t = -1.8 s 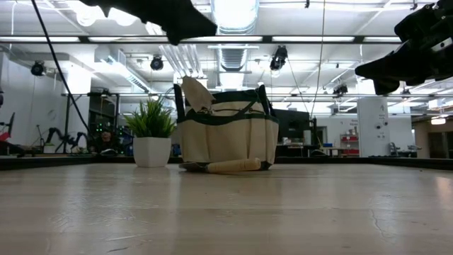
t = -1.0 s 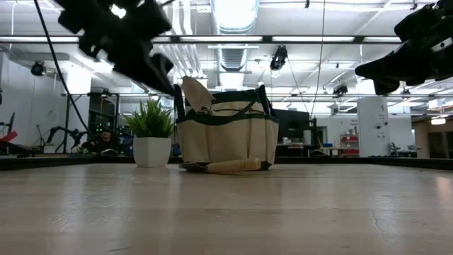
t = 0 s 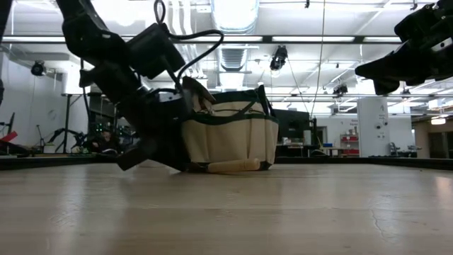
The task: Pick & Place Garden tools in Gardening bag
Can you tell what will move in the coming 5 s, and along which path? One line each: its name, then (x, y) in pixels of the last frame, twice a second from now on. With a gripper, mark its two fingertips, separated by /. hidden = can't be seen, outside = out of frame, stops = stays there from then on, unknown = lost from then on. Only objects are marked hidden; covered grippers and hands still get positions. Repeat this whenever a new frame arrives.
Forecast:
wooden-handled garden trowel: (220, 166) (208, 166) (217, 140) (221, 96) (215, 53) (208, 10) hidden (226, 1) (227, 1) hidden hidden
robot's left gripper: (191, 158)/(187, 166) (202, 165)/(200, 169) (201, 144)/(201, 144) (203, 104)/(203, 104) (197, 41)/(197, 41) outside outside outside outside outside outside
robot's right gripper: (357, 71)/(357, 72) (357, 71)/(357, 72) (357, 71)/(357, 72) (357, 71)/(357, 72) (357, 71)/(357, 72) (355, 32)/(355, 33) (349, 24)/(348, 25) (296, 29)/(296, 29) (272, 40)/(272, 40) (255, 29)/(255, 28) outside

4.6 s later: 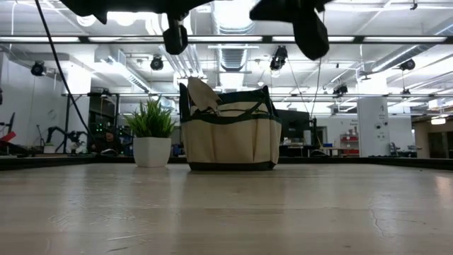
robot's right gripper: (252, 21)/(252, 20) outside outside outside outside outside outside outside outside outside outside

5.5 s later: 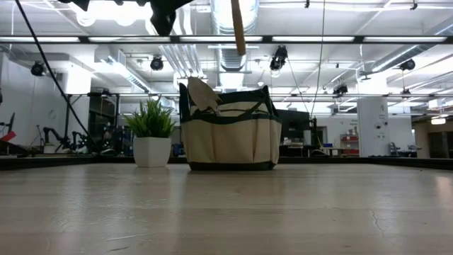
wooden-handled garden trowel: (236, 12) (241, 35) (237, 102) (234, 168) (234, 168) (234, 168) (234, 168) (234, 134) (246, 68) (248, 28) (243, 22)
robot's left gripper: outside outside outside outside (186, 24)/(181, 6) (187, 21)/(182, 2) (187, 21)/(182, 3) (186, 27)/(180, 9) (188, 18)/outside (193, 24)/(191, 6) (201, 23)/(201, 6)
robot's right gripper: outside outside (238, 29)/(238, 29) (231, 54)/(231, 55) (269, 118)/(269, 118) (274, 171)/(273, 167) (266, 176)/(264, 173) (270, 163)/(269, 162) (272, 67)/(271, 65) (276, 43)/(277, 40) (272, 37)/(273, 35)

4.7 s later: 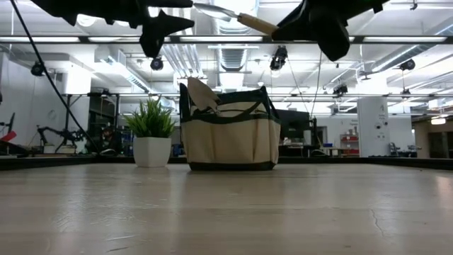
wooden-handled garden trowel: (246, 20) (242, 23) (238, 25) (236, 27) (239, 25) (244, 26) (260, 35) (276, 37) (285, 39) (282, 43) (279, 45)
robot's left gripper: (193, 21)/(192, 3) (207, 22)/(207, 5) (213, 17)/(213, 16) (203, 21)/(203, 21) (202, 11)/(202, 11) (212, 15)/(212, 15) (232, 19)/(232, 19) (250, 19)/(250, 19) (257, 18)/(257, 18) (257, 20)/(257, 20) (243, 21)/(246, 16)
robot's right gripper: (274, 36)/(275, 34) (271, 37)/(272, 34) (269, 39)/(270, 36) (267, 17)/(269, 14) outside outside outside outside/(260, 11) (263, 12)/(261, 22) (264, 22)/(264, 23) (263, 24)/(263, 24)

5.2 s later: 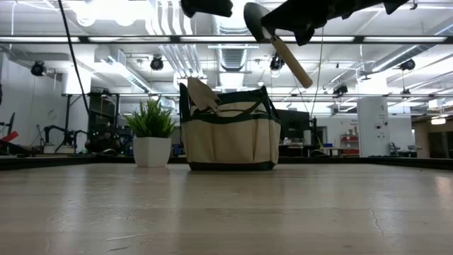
wooden-handled garden trowel: (277, 45) (240, 38) (231, 62) (222, 86) (231, 100) (234, 103) (243, 103) (251, 104) stops
beige and green gardening bag: (230, 130) (230, 130) (230, 130) (230, 130) (233, 130) (234, 130) (238, 130) stops
broad-bladed metal trowel: (216, 113) (216, 113) (216, 113) (216, 113) (220, 113) (224, 112) (234, 111) (242, 110) stops
robot's left gripper: (229, 14)/(231, 8) (200, 4)/outside (187, 11)/(187, 2) (188, 10)/(188, 1) (188, 10)/(188, 1) (188, 11)/(188, 1) (189, 14)/(190, 4) (188, 27)/(188, 21) (167, 16)/(167, 16) (136, 23)/(136, 22) (120, 39)/(119, 38)
robot's right gripper: (263, 23)/(263, 24) (232, 5)/(232, 5) (213, 41)/(213, 41) (213, 62)/(213, 62) (222, 85)/(222, 85) (228, 96)/(228, 96) (243, 93)/(244, 94) (251, 62)/(251, 66) (288, 46)/(287, 46) (322, 55)/(322, 55) (334, 61)/(334, 61)

